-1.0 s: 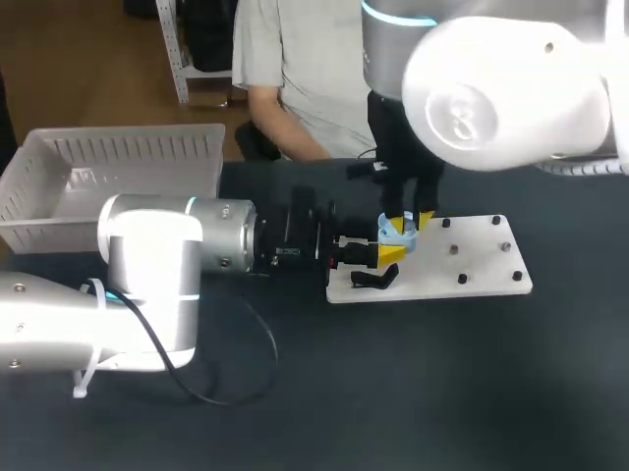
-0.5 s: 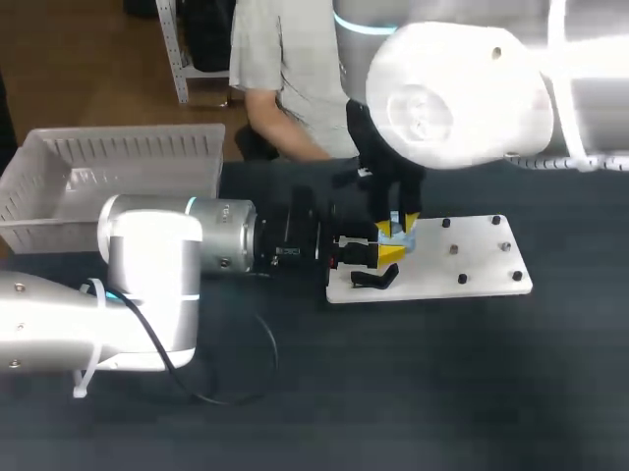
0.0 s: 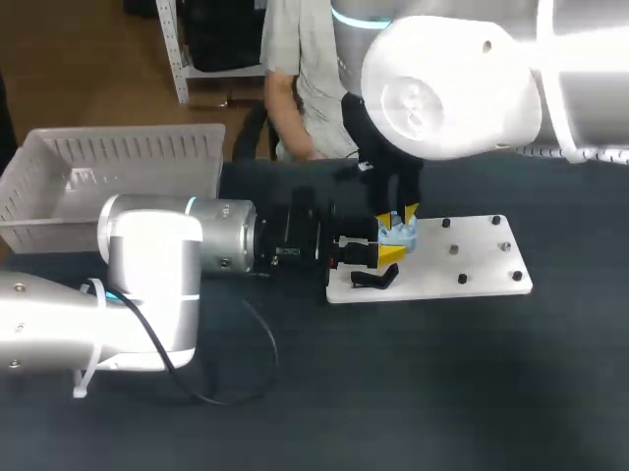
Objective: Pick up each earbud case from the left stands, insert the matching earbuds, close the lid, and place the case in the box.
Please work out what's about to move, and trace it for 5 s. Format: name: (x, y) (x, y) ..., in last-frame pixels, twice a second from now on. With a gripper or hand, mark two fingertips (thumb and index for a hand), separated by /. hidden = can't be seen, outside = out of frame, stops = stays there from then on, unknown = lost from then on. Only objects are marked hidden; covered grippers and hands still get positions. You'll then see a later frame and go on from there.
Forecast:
light blue earbud: (396, 220) (398, 220) (396, 222) (394, 223) (391, 224) (391, 224) (391, 225) (390, 228) stops
hand on the left: outside (293, 156)/(285, 158) outside (255, 119)/(243, 119) (259, 131)/(247, 137) (254, 156)/(238, 159) (253, 87)/(234, 88) (250, 12)/(226, 14) outside (277, 108)/(247, 120) (276, 150)/(251, 153)
hand on the right: outside outside outside outside outside outside outside outside outside (374, 120)/(366, 135) (347, 101)/(340, 115)
robot's right gripper: (392, 226)/(404, 222) (394, 226)/(405, 221) (391, 229)/(402, 225) (388, 229)/(399, 225) (387, 227)/(398, 223) (388, 228)/(399, 224) (388, 229)/(398, 225) (387, 232)/(398, 227) (371, 212)/(427, 197) (402, 192)/(465, 199) (405, 214)/(468, 220)

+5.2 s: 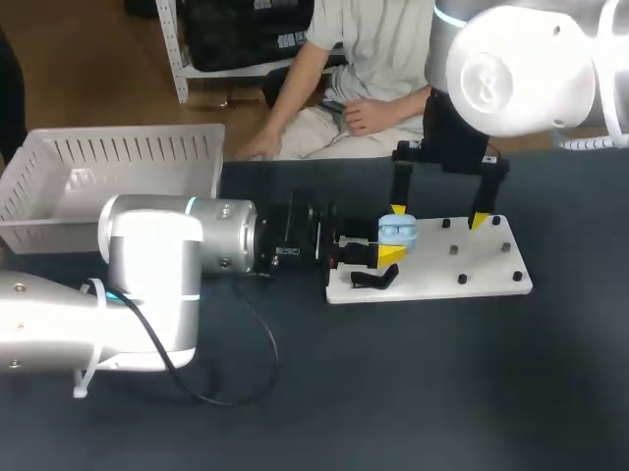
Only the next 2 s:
light blue earbud case: (397, 235) (396, 237) (324, 191) (228, 156) (159, 139)
hand on the left: (267, 161)/(244, 162) (249, 162)/(230, 164) (244, 158)/(227, 160) (247, 159)/(227, 160) (252, 163)/(227, 162)
hand on the right: (347, 103)/(344, 112) (338, 110)/(336, 120) (324, 129)/(321, 139) (318, 132)/(314, 143) (318, 128)/(314, 139)
robot's left gripper: (404, 235)/(404, 248) (404, 235)/(404, 248) (338, 192)/(340, 205) (213, 144)/(219, 155) (148, 152)/(158, 159)
robot's right gripper: (407, 222)/(471, 227) (420, 193)/(485, 205) (468, 197)/(531, 213) (475, 200)/(538, 217) (475, 200)/(538, 218)

